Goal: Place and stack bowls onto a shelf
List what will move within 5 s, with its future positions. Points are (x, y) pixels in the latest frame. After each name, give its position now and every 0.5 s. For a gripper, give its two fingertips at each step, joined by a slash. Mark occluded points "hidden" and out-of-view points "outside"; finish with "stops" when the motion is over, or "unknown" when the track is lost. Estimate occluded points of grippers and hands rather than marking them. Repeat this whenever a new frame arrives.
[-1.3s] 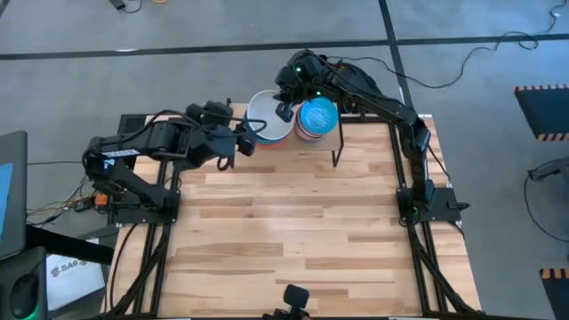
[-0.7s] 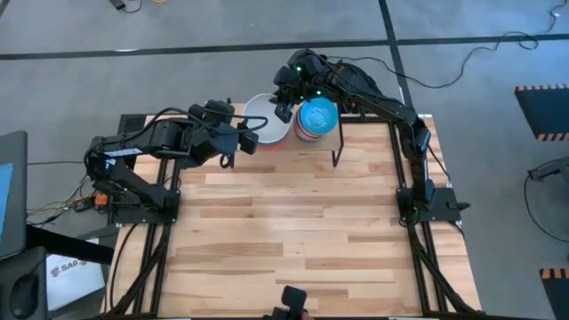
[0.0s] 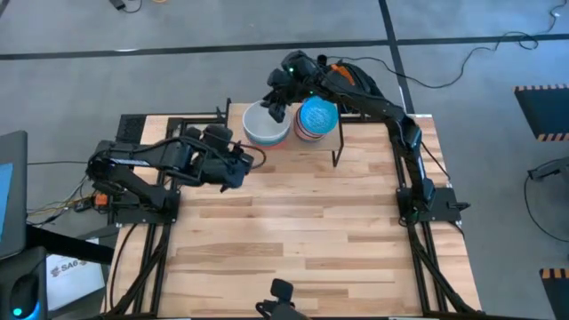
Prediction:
robot's left gripper: (228, 132)/(241, 139) (224, 133)/(237, 140) (218, 147)/(227, 153) (218, 162)/(224, 166) (244, 185)/(244, 185) (245, 189)/(245, 189) (244, 186)/(244, 186) (244, 185)/(244, 185) (240, 181)/(240, 181) (247, 184)/(247, 184) (238, 182)/(238, 182)
robot's right gripper: (261, 106)/(264, 101) (263, 92)/(265, 86) (278, 132)/(279, 126) (292, 178)/(291, 174) (284, 177)/(284, 176) (272, 160)/(272, 159) (272, 148)/(273, 147) (269, 140)/(270, 140) (263, 164)/(263, 163) (279, 191)/(279, 191) (339, 182)/(339, 181)

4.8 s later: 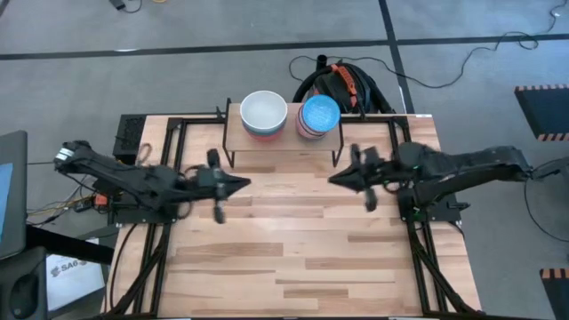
robot's left gripper: (254, 182)/(254, 182) (227, 180)/(227, 180) (218, 185)/(218, 185) (217, 186)/(217, 186) (222, 191)/(222, 191) (223, 196)/(223, 196) stops
robot's right gripper: (323, 180)/(323, 179) (349, 186)/(349, 186) (362, 187)/(362, 187) (360, 184)/(360, 184) (356, 191)/(356, 191) (356, 188)/(355, 186) stops

